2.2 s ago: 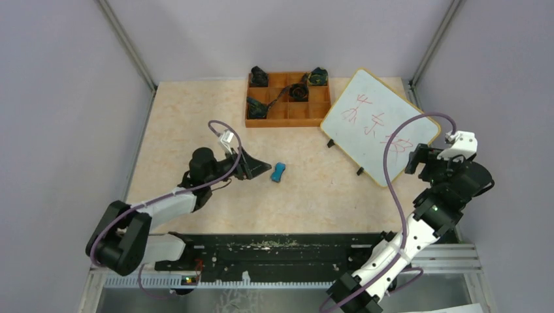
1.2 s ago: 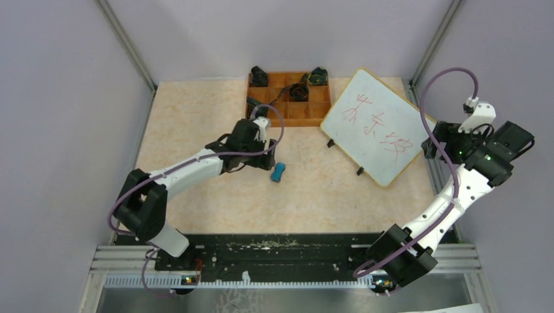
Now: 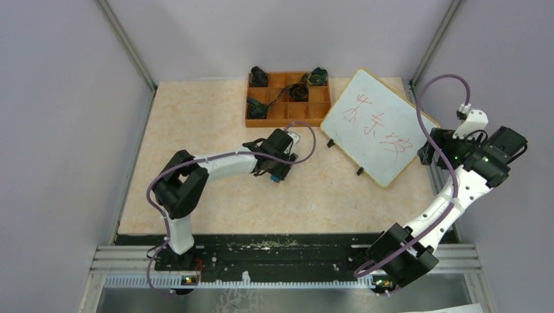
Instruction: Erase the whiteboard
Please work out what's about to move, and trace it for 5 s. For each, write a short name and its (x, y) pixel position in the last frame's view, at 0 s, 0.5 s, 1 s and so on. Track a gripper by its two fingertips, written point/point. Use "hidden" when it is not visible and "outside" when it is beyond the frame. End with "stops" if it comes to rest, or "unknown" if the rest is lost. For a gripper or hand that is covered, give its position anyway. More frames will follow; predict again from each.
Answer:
blue eraser: (278, 172) (277, 172) (276, 168) (277, 163) (282, 158) (285, 156) (285, 157) (291, 154) (307, 139) (335, 112) (352, 93)
robot's left gripper: (271, 165)/(285, 173) (272, 167)/(281, 172) (275, 169)/(278, 171) (276, 162)/(279, 163) (282, 156)/(285, 158) (284, 155)/(287, 157) (285, 157)/(288, 159) (286, 159)/(289, 161) (306, 138)/(309, 139) (334, 115)/(337, 117) (352, 92)/(355, 94)
robot's right gripper: (419, 151)/(443, 153) (417, 153)/(442, 155) (417, 153)/(442, 155) (430, 134)/(456, 135) (435, 126)/(455, 127) (431, 128)/(447, 129) (428, 132)/(439, 133) (429, 133)/(431, 133) stops

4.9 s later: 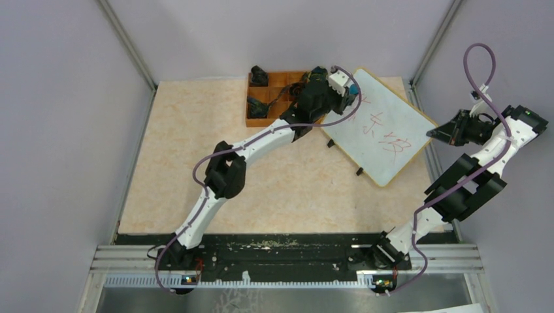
blue eraser: (351, 93) (355, 93) (349, 92) (351, 93) (354, 93) (355, 94) (351, 93) (360, 100) (363, 106) (366, 109) (361, 105)
robot's left gripper: (351, 94)/(354, 96) (353, 93)/(356, 95) (348, 94)/(351, 96) (352, 94)/(355, 96) (371, 104)/(373, 106) (347, 90)/(349, 92) (354, 97)/(356, 99) (360, 101)/(363, 104) (363, 108)/(366, 111) (365, 110)/(367, 112) (359, 104)/(362, 107)

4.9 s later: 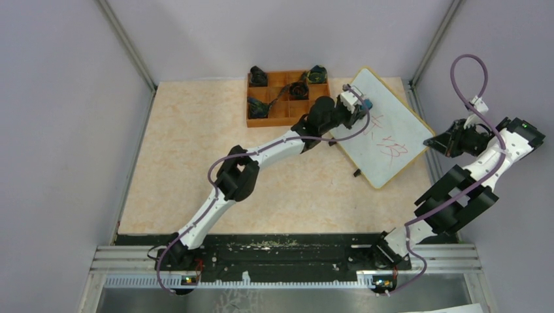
blue eraser: (364, 107) (340, 92) (355, 97) (365, 101) (351, 87) (355, 92) (357, 100) (357, 105) (354, 110) (351, 110) (347, 111)
robot's left gripper: (361, 106)/(363, 109) (342, 93)/(344, 95) (357, 98)/(359, 101) (367, 102)/(369, 105) (345, 85)/(348, 87) (355, 94)/(357, 96) (360, 101)/(362, 103) (355, 107)/(357, 110) (352, 109)/(354, 112) (351, 112)/(353, 114) (329, 102)/(331, 104)

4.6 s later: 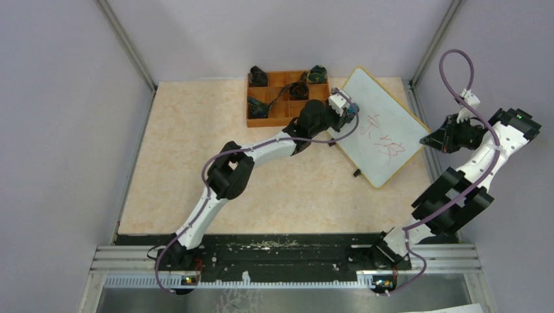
blue eraser: (351, 111) (346, 112) (343, 112) (343, 113) (344, 116) (339, 115) (333, 113) (345, 123) (343, 123) (336, 111) (351, 106)
robot's left gripper: (349, 110)/(351, 112) (330, 103)/(333, 105) (349, 117)/(351, 119) (336, 109)/(339, 111) (351, 121)/(353, 123) (345, 114)/(347, 116) (334, 114)/(336, 115) (352, 128)/(355, 130) (340, 121)/(342, 122) (335, 116)/(337, 117) (354, 104)/(357, 106)

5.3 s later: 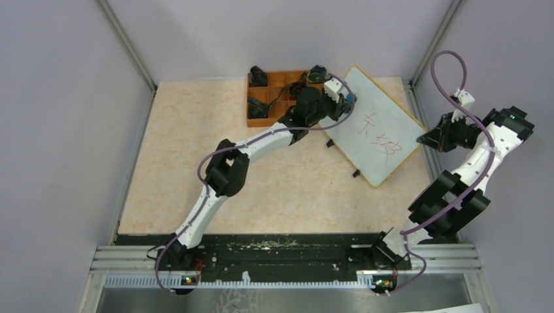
blue eraser: (348, 101) (343, 104) (343, 111) (356, 121) (372, 129) (354, 109) (362, 113) (368, 122) (344, 117) (364, 134) (371, 152)
robot's left gripper: (346, 101)/(349, 102) (344, 103)/(346, 104) (342, 111)/(345, 113) (360, 124)/(362, 126) (373, 131)/(375, 133) (352, 109)/(355, 111) (369, 117)/(371, 119) (372, 119)/(374, 121) (343, 117)/(345, 119) (367, 135)/(370, 137) (369, 149)/(371, 152)

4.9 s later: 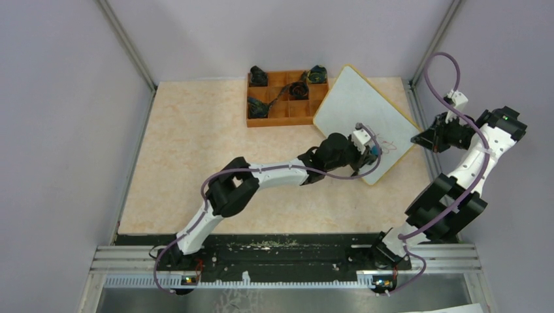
blue eraser: (372, 154) (363, 137) (357, 127) (356, 126) (348, 124) (343, 124) (356, 132) (356, 117) (365, 121) (395, 162) (375, 134)
robot's left gripper: (372, 151)/(374, 154) (360, 133)/(362, 136) (352, 122)/(354, 124) (356, 127)/(358, 129) (349, 124)/(351, 126) (343, 125)/(345, 127) (363, 145)/(365, 147) (362, 133)/(364, 135) (367, 122)/(369, 124) (395, 162)/(397, 165) (372, 130)/(374, 132)

